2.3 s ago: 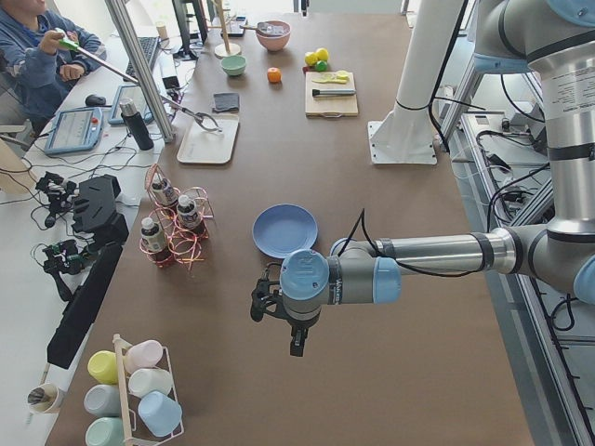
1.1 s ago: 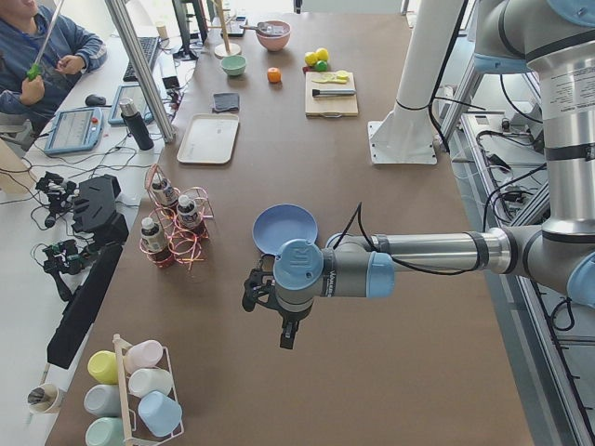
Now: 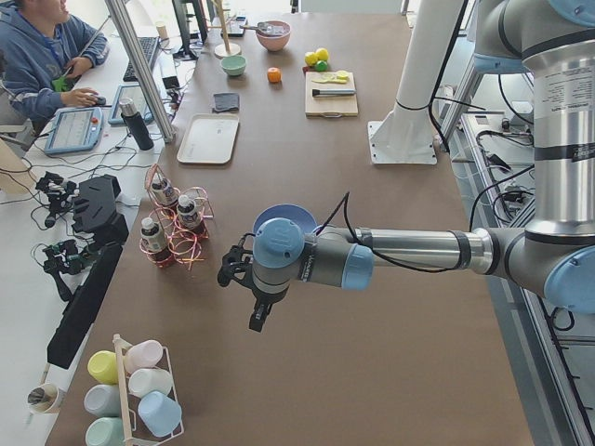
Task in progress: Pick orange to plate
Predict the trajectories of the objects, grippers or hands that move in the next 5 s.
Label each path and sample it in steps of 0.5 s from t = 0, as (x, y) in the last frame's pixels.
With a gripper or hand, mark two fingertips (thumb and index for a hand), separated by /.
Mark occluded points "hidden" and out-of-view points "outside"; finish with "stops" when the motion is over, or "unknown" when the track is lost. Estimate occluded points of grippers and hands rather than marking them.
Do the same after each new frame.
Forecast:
blue plate: (284, 230) (284, 230) (284, 230) (283, 224) (280, 210) (276, 191) (266, 149) (276, 136) (282, 133) stops
robot's left gripper: (257, 320)/(271, 288) (258, 293)/(270, 264) (271, 281)/(277, 254) (279, 265)/(283, 241) (281, 256)/(283, 247) (270, 222)/(271, 221) (264, 172)/(264, 172) (276, 151)/(276, 150) (282, 152)/(282, 151) (283, 153)/(283, 148) (270, 161)/(272, 141)
robot's right gripper: (292, 16)/(291, 8) (289, 21)/(288, 14) (289, 32)/(289, 25) (289, 35)/(289, 28) (288, 35)/(288, 28) (288, 35)/(288, 28) (288, 35)/(289, 28) (288, 35)/(289, 29) (288, 36)/(289, 29) (288, 36)/(289, 30) (280, 41)/(281, 34)

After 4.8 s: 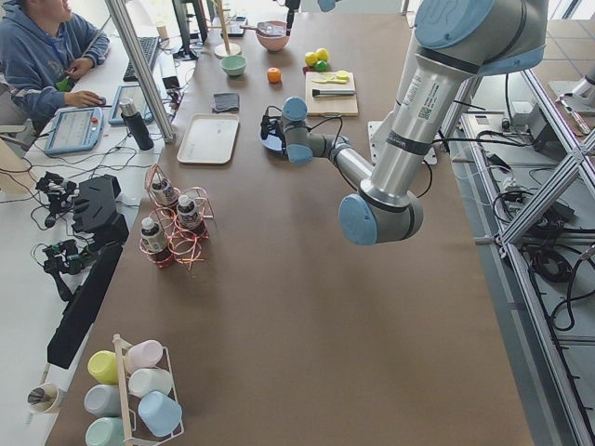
orange: (274, 74) (274, 74) (274, 74) (274, 74) (274, 77) (273, 81) (273, 85) (278, 103) (286, 125) (289, 132) (289, 133)
hand in image (person's right) on the left: (96, 96)/(103, 101) (96, 95)/(103, 100) (96, 94)/(103, 99) (96, 94)/(104, 100) (87, 80)/(96, 84) (72, 57)/(82, 56) (57, 33)/(68, 28) (52, 27)/(63, 21) stops
robot's left gripper: (280, 155)/(281, 140) (249, 182)/(253, 158) (228, 231)/(235, 202) (227, 236)/(234, 208) (227, 236)/(234, 208) (227, 237)/(234, 208) (230, 241)/(237, 212) (232, 243)/(238, 214) (233, 245)/(240, 215) (236, 247)/(242, 217) (256, 272)/(258, 242)
robot's right gripper: (285, 38)/(286, 31) (271, 52)/(273, 44) (266, 71)/(269, 62) (267, 77)/(269, 68) (270, 80)/(272, 70) (272, 82)/(274, 74) (271, 91)/(273, 84) (273, 114)/(278, 106) (282, 134)/(287, 124) (285, 138)/(291, 128) (277, 132)/(284, 120)

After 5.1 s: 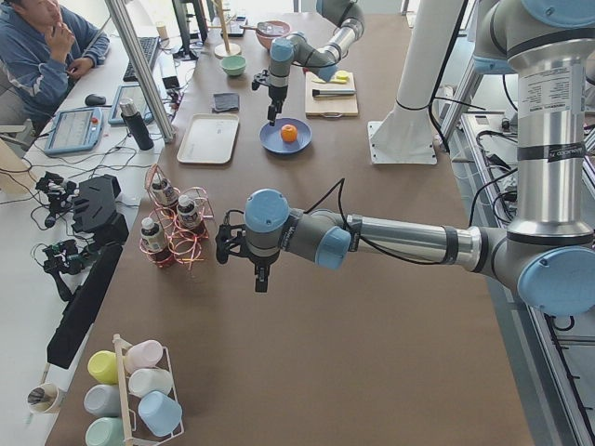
hand in image (person's right) on the left: (51, 29)/(62, 24) (69, 56)/(79, 53) (87, 84)/(95, 82) (93, 92)/(101, 93) (94, 93)/(102, 97) (93, 92)/(101, 96) (91, 91)/(99, 93) (90, 90)/(97, 91) (81, 90)/(87, 92) (69, 90)/(74, 95) (68, 90)/(73, 96)
robot's left gripper: (260, 280)/(262, 249) (275, 329)/(280, 296) (285, 341)/(290, 307) stops
robot's right gripper: (274, 128)/(280, 116) (266, 100)/(270, 89) (266, 58)/(266, 47) (286, 19)/(284, 9) (302, 7)/outside (301, 7)/outside stops

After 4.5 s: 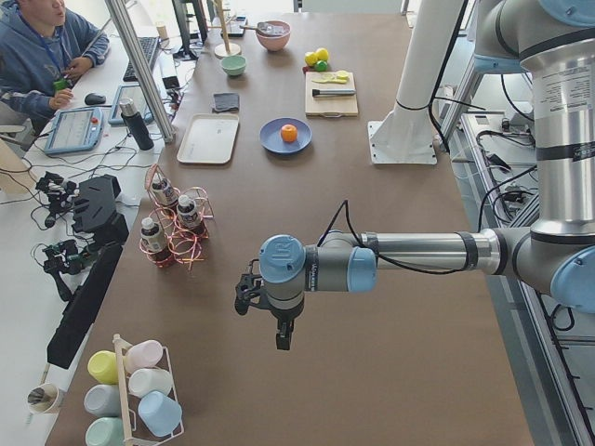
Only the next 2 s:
robot's left gripper: (286, 342)/(292, 308) (288, 343)/(293, 309) (288, 343)/(292, 308) (290, 347)/(294, 312) (296, 358)/(298, 323)

